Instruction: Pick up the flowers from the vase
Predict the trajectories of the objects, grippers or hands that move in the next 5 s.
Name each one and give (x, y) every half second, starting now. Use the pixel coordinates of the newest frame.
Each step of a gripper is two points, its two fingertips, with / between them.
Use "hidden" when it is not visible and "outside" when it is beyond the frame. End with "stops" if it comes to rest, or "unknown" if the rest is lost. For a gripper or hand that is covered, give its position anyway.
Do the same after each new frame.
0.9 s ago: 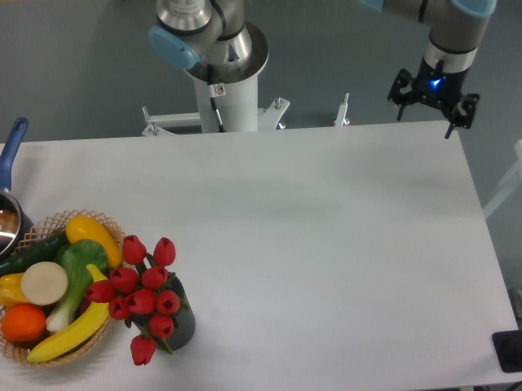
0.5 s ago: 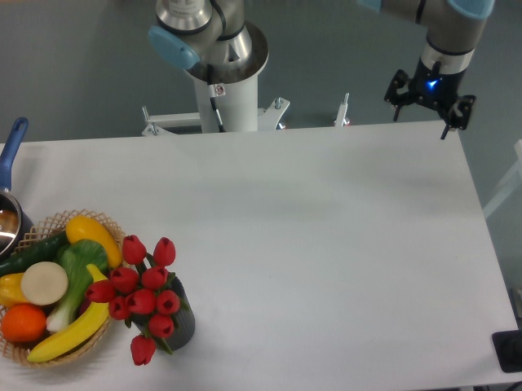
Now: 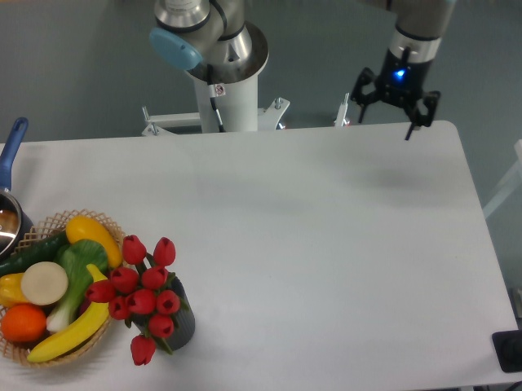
bouquet of red tulips: (142, 296) (142, 296) (142, 296) (142, 296) (142, 296) (142, 296) (142, 296) (130, 293) (130, 293) (129, 294) (111, 272)
gripper: (405, 137)/(362, 121) (344, 134)/(299, 119) (262, 157)/(218, 130) (235, 251)/(197, 211) (218, 281)/(184, 239) (182, 297)/(152, 252) (173, 307)/(145, 261) (161, 301)/(146, 276) (156, 293)/(155, 292) (157, 296)/(156, 294) (142, 271)/(140, 270)

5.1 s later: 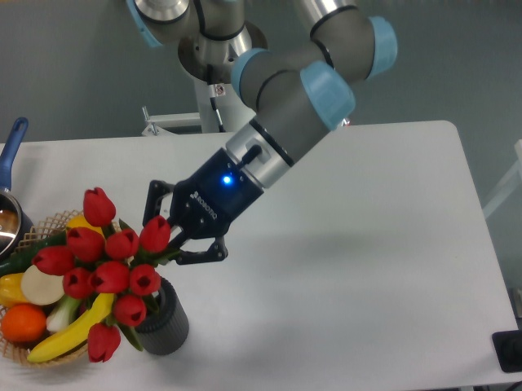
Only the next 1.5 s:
bouquet of red tulips: (108, 270) (100, 251) (219, 261) (293, 272)
gripper: (139, 268)/(138, 267) (127, 252)/(125, 251) (225, 257)/(223, 256) (313, 269)/(313, 269)

